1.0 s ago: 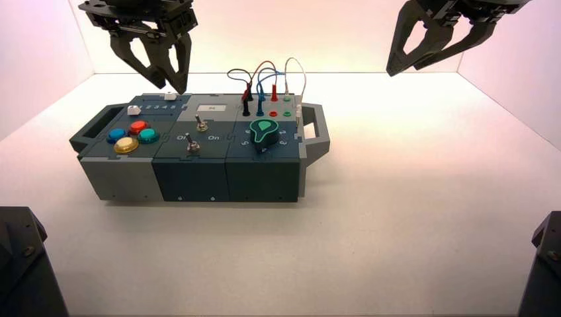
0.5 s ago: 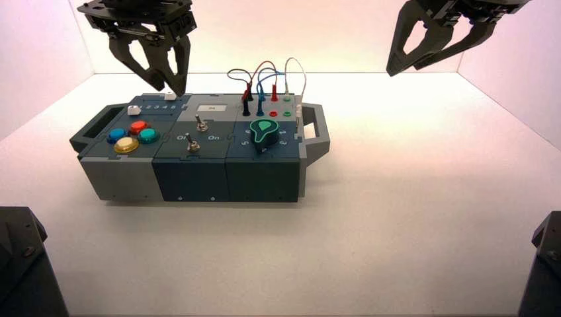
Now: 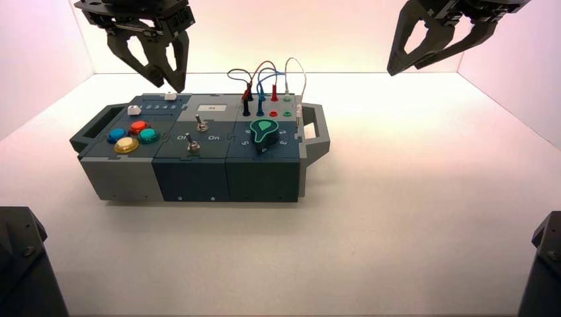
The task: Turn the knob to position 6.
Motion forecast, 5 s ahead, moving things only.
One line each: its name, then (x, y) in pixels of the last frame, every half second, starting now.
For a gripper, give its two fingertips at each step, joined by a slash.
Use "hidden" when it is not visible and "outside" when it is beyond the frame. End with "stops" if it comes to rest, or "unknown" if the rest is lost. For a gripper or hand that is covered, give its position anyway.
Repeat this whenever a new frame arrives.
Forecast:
left gripper: (159, 87)/(180, 93) (166, 82)/(185, 87) (197, 93)/(210, 94) (235, 108)/(239, 105) (249, 127)/(254, 124) (264, 146)/(268, 142) (265, 155)/(269, 152) (258, 157)/(264, 154) (248, 152)/(253, 149) (240, 144)/(245, 141) (240, 137)/(245, 134)

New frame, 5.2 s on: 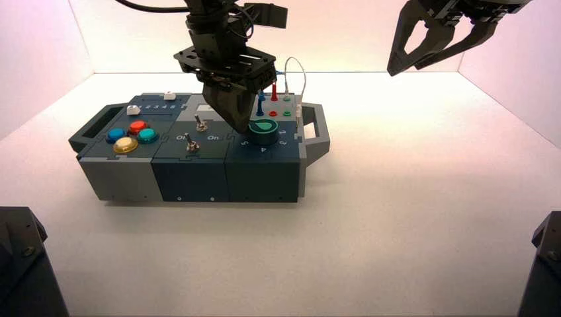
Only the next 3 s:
left gripper: (241, 134)/(245, 131) (236, 132)/(240, 129) (235, 130)/(240, 128) (235, 129)/(239, 126) (223, 111)/(228, 109) (197, 70)/(213, 72) (173, 47)/(204, 52)

